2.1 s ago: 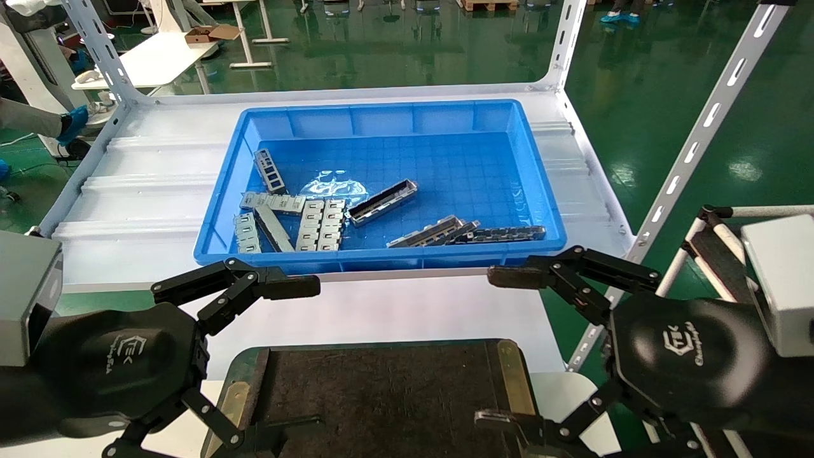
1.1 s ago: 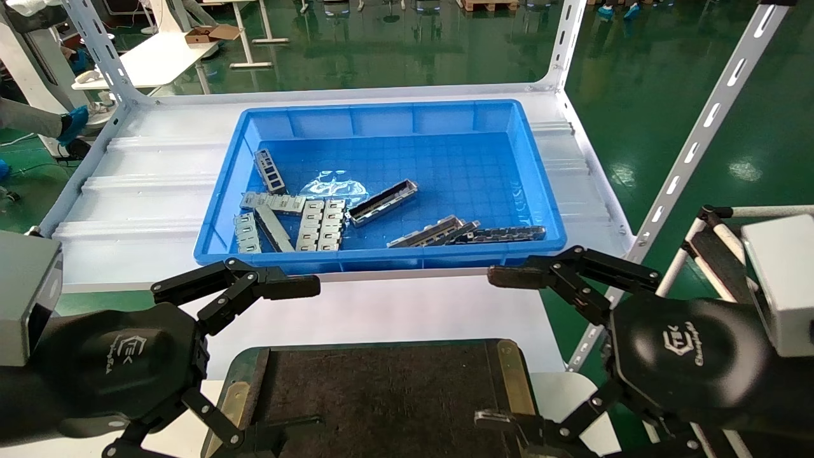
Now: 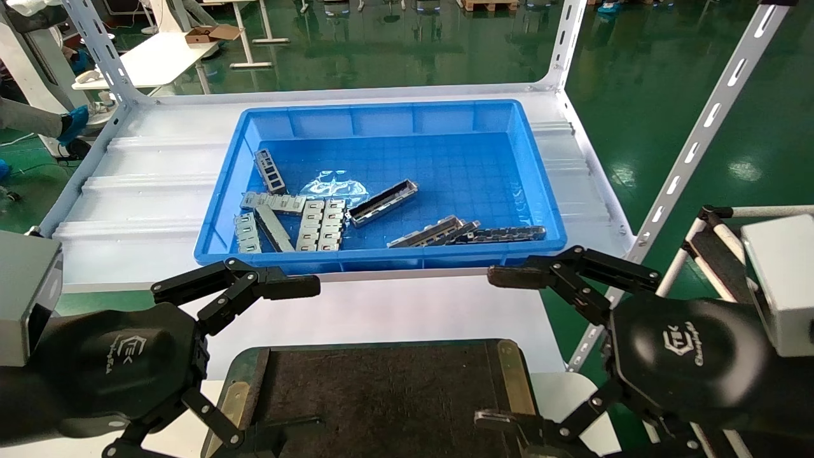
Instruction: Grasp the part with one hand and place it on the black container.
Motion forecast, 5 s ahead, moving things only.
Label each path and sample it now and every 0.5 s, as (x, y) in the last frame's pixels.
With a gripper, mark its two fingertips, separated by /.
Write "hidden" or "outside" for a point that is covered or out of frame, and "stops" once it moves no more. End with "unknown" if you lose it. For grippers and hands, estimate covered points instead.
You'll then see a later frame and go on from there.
metal channel bracket: (383, 202) (383, 202) (383, 202) (383, 202) (383, 202) (383, 202) (383, 203) (384, 204) (376, 198) (384, 181) (392, 163)
robot's left gripper: (272, 410)/(279, 292) (287, 380)/(287, 274) (338, 283)/(323, 209) (368, 204)/(343, 158) (372, 180)/(341, 146) (376, 184)/(343, 154) (387, 199)/(355, 170) (381, 208)/(354, 185) (376, 203)/(361, 191) (378, 180)/(369, 173) (387, 171)/(379, 164)
robot's right gripper: (494, 400)/(500, 290) (494, 400)/(500, 289) (494, 400)/(500, 289) (494, 400)/(500, 289) (494, 400)/(500, 289) (494, 400)/(500, 289) (493, 399)/(499, 290) (486, 386)/(492, 298) (476, 361)/(480, 316) (475, 343)/(476, 332) (475, 340)/(475, 334)

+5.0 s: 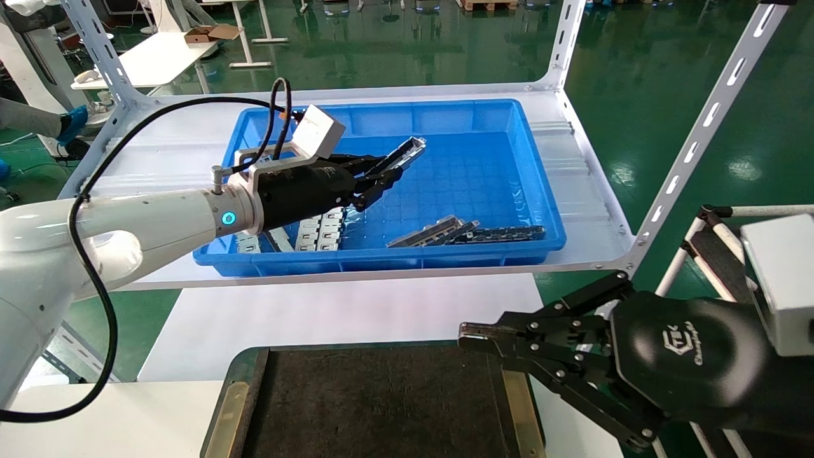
metal channel bracket: (392, 163) (433, 221) (439, 284) (436, 347) (432, 411) (423, 388) (416, 372) (409, 368) (406, 374) (404, 379) (407, 384)
robot's left gripper: (387, 171)/(379, 164) (411, 211)/(406, 200) (414, 319)/(411, 305) (428, 398)/(422, 387) (430, 416)/(422, 408) (423, 392)/(414, 389) (418, 372)/(408, 371) (410, 368)/(401, 368) (407, 376)/(398, 377) (404, 385)/(395, 386) (407, 387)/(396, 388)

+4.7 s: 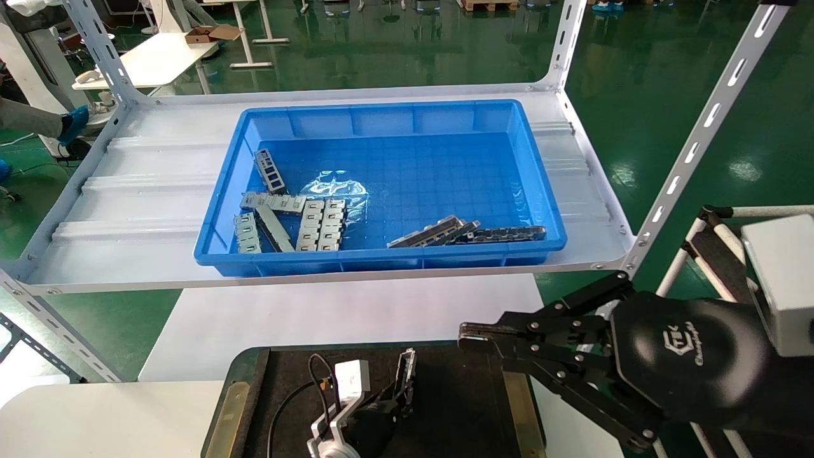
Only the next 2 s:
robot's left gripper: (404, 387)/(395, 388) (409, 384)/(395, 385) (418, 363)/(390, 362) (400, 361)/(365, 350) (374, 382)/(343, 355)
robot's right gripper: (475, 340)/(475, 334) (475, 347)/(476, 327) (478, 368)/(483, 310) (489, 391)/(495, 294) (494, 400)/(500, 290)

